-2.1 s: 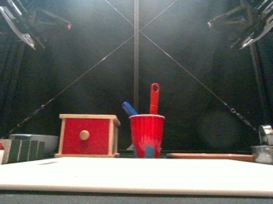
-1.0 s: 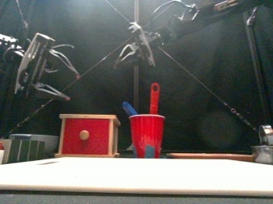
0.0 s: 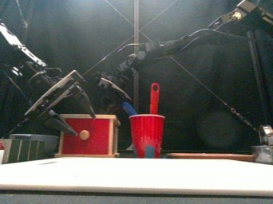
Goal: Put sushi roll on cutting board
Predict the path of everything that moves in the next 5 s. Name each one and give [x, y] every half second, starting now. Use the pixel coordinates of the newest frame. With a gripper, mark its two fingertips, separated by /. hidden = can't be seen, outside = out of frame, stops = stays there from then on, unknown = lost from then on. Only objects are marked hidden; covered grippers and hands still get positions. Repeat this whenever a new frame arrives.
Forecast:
red drawer with wooden knob: [87, 136] [87, 136] [87, 137] [83, 135] [80, 134] stops
left gripper: [94, 118]/[77, 135] [93, 128]/[80, 139] [90, 132]/[80, 139] [86, 129]/[75, 138] [81, 127]/[70, 136] [84, 122]/[68, 137] [85, 106]/[69, 124] [84, 72]/[76, 92] [83, 63]/[77, 83] [77, 59]/[74, 78] [74, 66]/[71, 85]
right gripper: [102, 116]/[104, 117] [102, 116]/[105, 117] [102, 116]/[105, 117] [103, 116]/[105, 117] [103, 116]/[105, 117] [103, 116]/[105, 117] [103, 110]/[106, 112] [105, 98]/[107, 99] [117, 63]/[120, 64] [177, 48]/[185, 47] outside

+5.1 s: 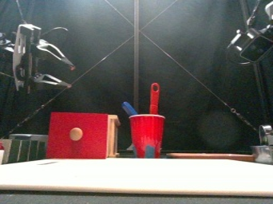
toy carrot with green leaves: hidden hidden [269, 133] [164, 107] [101, 100] [97, 118] [84, 121] [80, 121] stops
left gripper: [74, 68]/[70, 86] [73, 73]/[69, 90] [72, 74]/[68, 91] [71, 74]/[67, 91] [69, 74]/[65, 92] [67, 75]/[64, 93] [57, 74]/[56, 93] [56, 77]/[53, 98] [55, 79]/[52, 100] [53, 82]/[50, 102] [52, 84]/[49, 103]
right gripper: outside outside [270, 126]/[271, 139] [158, 102]/[169, 110] [88, 90]/[106, 96] [78, 95]/[101, 104] [93, 85]/[104, 93] [81, 82]/[84, 85] [68, 96]/[71, 98] [79, 107]/[81, 109] [79, 93]/[93, 106]

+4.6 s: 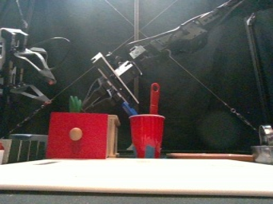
toy carrot with green leaves: [79, 122] [81, 122] [81, 122] [78, 124] [82, 124] [85, 124] [89, 125] [93, 127] stops
left gripper: [53, 83]/[49, 102] [52, 84]/[49, 103] [52, 84]/[48, 104] [51, 86]/[47, 106] [50, 88]/[47, 108] [50, 91]/[46, 109] [55, 93]/[51, 110] [65, 95]/[60, 109] [68, 109]/[65, 114] [70, 121]/[68, 122] [72, 128]/[69, 130]
right gripper: [81, 109]/[84, 111] [79, 89]/[95, 105] [67, 95]/[86, 111] [75, 103]/[81, 103] [81, 106]/[91, 108] [88, 109]/[101, 112] [92, 104]/[103, 108] [95, 94]/[100, 98] [100, 102]/[103, 104] [104, 113]/[107, 114] [107, 122]/[109, 124]

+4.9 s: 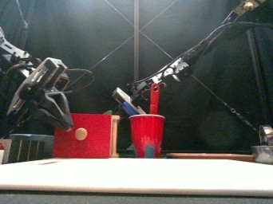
left gripper: [71, 128]/[69, 130] [74, 129]/[71, 131] [76, 130]/[74, 132] [78, 127]/[76, 129] [78, 109]/[76, 111] [78, 86]/[77, 94] [79, 61]/[80, 78] [66, 70]/[64, 92] [49, 86]/[42, 109] [46, 98]/[35, 118] [40, 111]/[26, 129]
right gripper: [106, 122]/[108, 124] [108, 123]/[110, 124] [110, 123]/[112, 124] [112, 121]/[114, 122] [114, 110]/[116, 111] [120, 90]/[122, 91] [129, 64]/[130, 66] [119, 64]/[120, 67] [110, 71]/[112, 74] [111, 78]/[113, 81] [111, 83]/[113, 86]

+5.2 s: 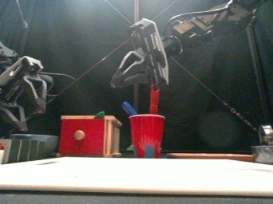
green toy sushi roll: [20, 151] [20, 151] [20, 151] [41, 139] [63, 126] [86, 119] [117, 130] [141, 140] [141, 145] [142, 150] [142, 150]
left gripper: [41, 112]/[25, 130] [36, 126]/[14, 143] [34, 143]/[13, 151] [52, 129]/[35, 138] [71, 116]/[57, 125] [92, 107]/[80, 117] [126, 115]/[108, 129] [151, 117]/[130, 135] [147, 96]/[130, 119] [142, 76]/[129, 103] [125, 59]/[120, 87]
right gripper: [111, 84]/[113, 87] [111, 86]/[113, 90] [111, 89]/[114, 92] [123, 93]/[126, 96] [135, 97]/[138, 100] [148, 101]/[151, 103] [161, 103]/[164, 105] [171, 101]/[175, 104] [171, 85]/[174, 88] [171, 70]/[173, 72] [162, 44]/[163, 52]

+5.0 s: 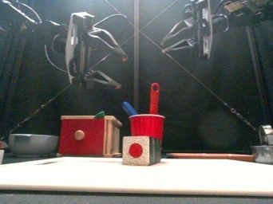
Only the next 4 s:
left gripper: [125, 59]/[120, 87] [112, 60]/[108, 86] [106, 66]/[102, 92] [105, 68]/[101, 94] [106, 69]/[101, 95] [105, 70]/[100, 95] [105, 71]/[100, 96] [104, 71]/[99, 96] [103, 72]/[98, 97]
right gripper: [162, 44]/[163, 52] [146, 49]/[147, 57] [142, 60]/[143, 67] [142, 62]/[143, 68] [140, 66]/[141, 72] [141, 54]/[142, 63] [140, 52]/[141, 62] [140, 56]/[141, 65] [141, 59]/[143, 69]

